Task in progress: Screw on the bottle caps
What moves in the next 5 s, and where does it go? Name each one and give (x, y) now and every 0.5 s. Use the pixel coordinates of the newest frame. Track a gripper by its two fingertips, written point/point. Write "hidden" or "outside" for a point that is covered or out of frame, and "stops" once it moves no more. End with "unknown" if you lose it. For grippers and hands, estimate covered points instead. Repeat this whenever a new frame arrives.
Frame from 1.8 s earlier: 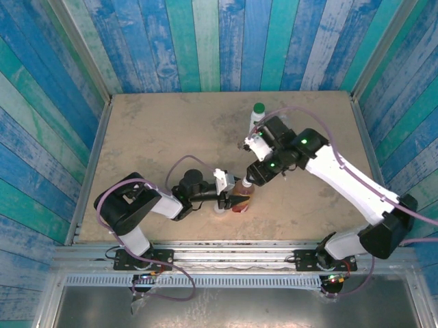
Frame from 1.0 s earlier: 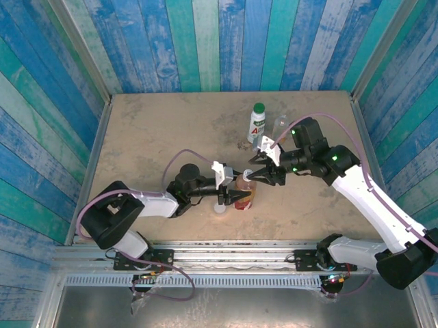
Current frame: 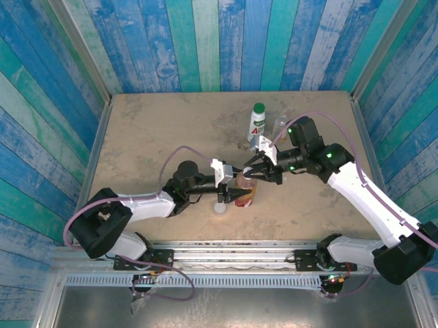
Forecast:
amber tea bottle: (245, 189) (248, 168) (246, 170) (244, 174) (250, 189) (250, 189) (248, 176) (246, 163) (242, 154) (250, 171) (249, 180)
small white cap: (248, 172) (251, 151) (250, 153) (249, 158) (253, 173) (253, 173) hidden hidden (248, 137) (249, 156) (248, 165)
robot's left gripper: (248, 174)/(250, 190) (248, 153)/(256, 168) (246, 145)/(257, 158) (245, 160)/(253, 175) (254, 175)/(255, 193) (255, 176)/(255, 194) (252, 164)/(256, 180) (246, 143)/(256, 157) (243, 140)/(254, 153) (251, 158)/(254, 175) (252, 167)/(252, 185)
robot's right gripper: (244, 175)/(245, 167) (247, 153)/(252, 147) (246, 147)/(259, 143) (253, 153)/(264, 141) (251, 172)/(253, 158) (250, 177)/(250, 167) (251, 165)/(253, 158) (248, 144)/(255, 141) (247, 153)/(261, 142) (254, 167)/(261, 149) (247, 170)/(248, 157)

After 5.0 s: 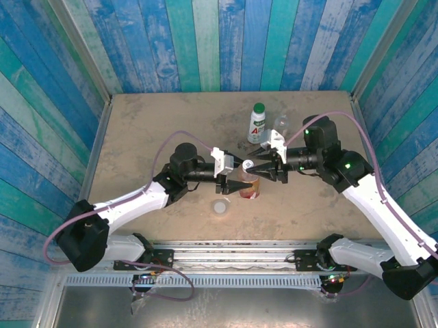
amber tea bottle: (249, 180) (248, 177) (247, 173) (244, 168) (244, 166) (246, 166) (245, 166) (243, 165) (241, 168) (239, 172) (236, 175)
small white cap: (248, 165) (248, 161) (247, 157) (245, 151) (244, 149) (245, 149) (245, 149) (246, 148) (245, 152) (243, 156) (242, 160)
robot's left gripper: (252, 167)/(252, 185) (251, 168)/(251, 186) (246, 157)/(251, 173) (244, 152)/(250, 167) (244, 148)/(250, 163) (246, 151)/(250, 167) (247, 153)/(250, 170) (243, 152)/(249, 167) (242, 150)/(249, 165) (237, 143)/(245, 157) (238, 160)/(242, 176)
robot's right gripper: (247, 170)/(248, 157) (245, 169)/(245, 161) (243, 157)/(246, 150) (239, 150)/(247, 147) (243, 151)/(256, 143) (249, 152)/(254, 139) (243, 155)/(244, 147) (243, 154)/(246, 147) (241, 151)/(248, 148) (237, 161)/(252, 149) (247, 172)/(250, 156)

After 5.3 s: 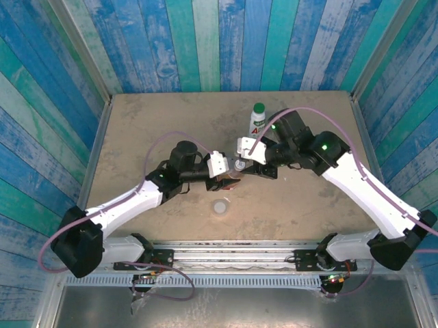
robot's right gripper: (242, 171)/(242, 158) (237, 171)/(237, 161) (237, 169)/(237, 161) (235, 158)/(242, 156) (246, 164)/(251, 149) (246, 173)/(244, 159) (241, 175)/(239, 165) (240, 173)/(239, 166) (241, 172)/(240, 165) (241, 171)/(240, 164) (237, 162)/(241, 157)

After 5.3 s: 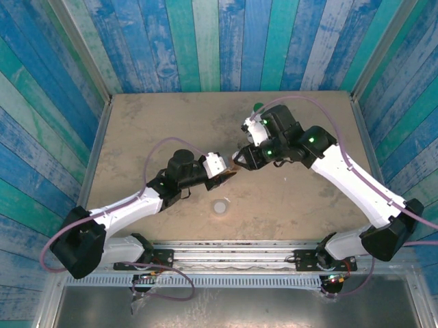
amber tea bottle: (227, 171) (229, 175) (229, 178) (229, 178) (228, 176) (228, 174) (229, 174) (230, 170) (226, 161) (217, 147) (215, 142)
small white cap: (238, 157) (239, 163) (239, 167) (239, 167) (237, 164) (235, 160) (234, 157) (233, 152) (233, 148) hidden hidden
robot's left gripper: (230, 160)/(235, 173) (232, 166)/(236, 180) (233, 169)/(236, 183) (233, 170)/(236, 184) (229, 164)/(234, 177) (229, 162)/(234, 175) (232, 162)/(237, 175) (230, 158)/(239, 177) (211, 161)/(226, 180) (206, 164)/(222, 183) (204, 164)/(220, 183)
robot's right gripper: (235, 161)/(245, 156) (247, 169)/(247, 151) (242, 171)/(240, 160) (240, 171)/(238, 164) (235, 162)/(239, 158) (233, 155)/(244, 151) (231, 156)/(240, 144) (230, 157)/(233, 151) (224, 143)/(229, 138) (210, 128)/(214, 124) (205, 130)/(214, 122)

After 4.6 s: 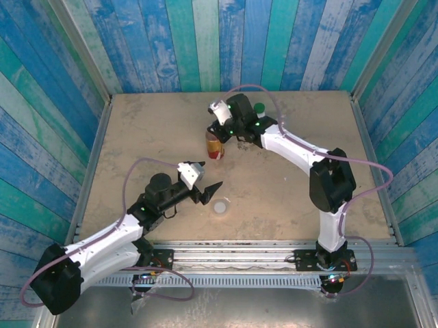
clear empty bottle: (279, 130) (279, 130) hidden (279, 130) (279, 130) (278, 132) (273, 138) (258, 154) (246, 164) (239, 170) (236, 170)
robot's left gripper: (205, 164)/(221, 183) (204, 165)/(220, 184) (221, 162)/(234, 182) (241, 158)/(253, 179) (242, 159)/(253, 181) (241, 161)/(253, 182) (240, 161)/(252, 183) (239, 156)/(251, 177) (238, 152)/(249, 171) (237, 159)/(246, 175) (239, 162)/(246, 175)
robot's right gripper: (209, 130)/(213, 125) (205, 130)/(215, 121) (233, 113)/(251, 103) (278, 116)/(297, 112) (274, 118)/(290, 115) (275, 121)/(284, 120) (277, 127)/(285, 125) (256, 146)/(264, 141) (238, 161)/(245, 155) stops

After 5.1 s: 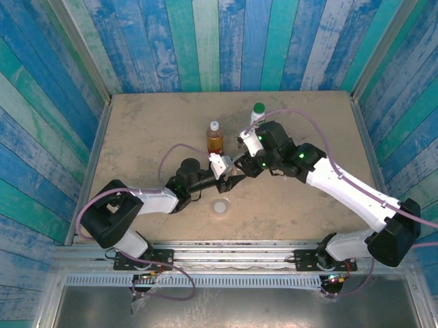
clear empty bottle: (235, 170) (225, 166) (214, 163) (206, 160) (205, 160) (204, 160) (206, 160) (211, 163) (215, 167) (216, 169) (217, 170)
wide translucent cap: (220, 207) (220, 207) (220, 207) (220, 207) hidden hidden hidden (228, 180) (233, 159) (227, 159) (222, 159)
robot's left gripper: (239, 162)/(246, 175) (230, 163)/(237, 175) (209, 155)/(219, 165) (204, 156)/(214, 165) (203, 156)/(214, 165) (203, 157)/(213, 166) (203, 157)/(213, 166) (211, 158)/(220, 169) (218, 161)/(224, 174) stops
robot's right gripper: (235, 164)/(245, 156) (239, 164)/(254, 152) (226, 204)/(238, 190) (217, 214)/(229, 198) (211, 214)/(219, 203) (210, 215)/(218, 202) (212, 214)/(219, 202) (233, 182)/(244, 173) (224, 160)/(235, 151) (215, 161)/(225, 152) (215, 164)/(224, 154)

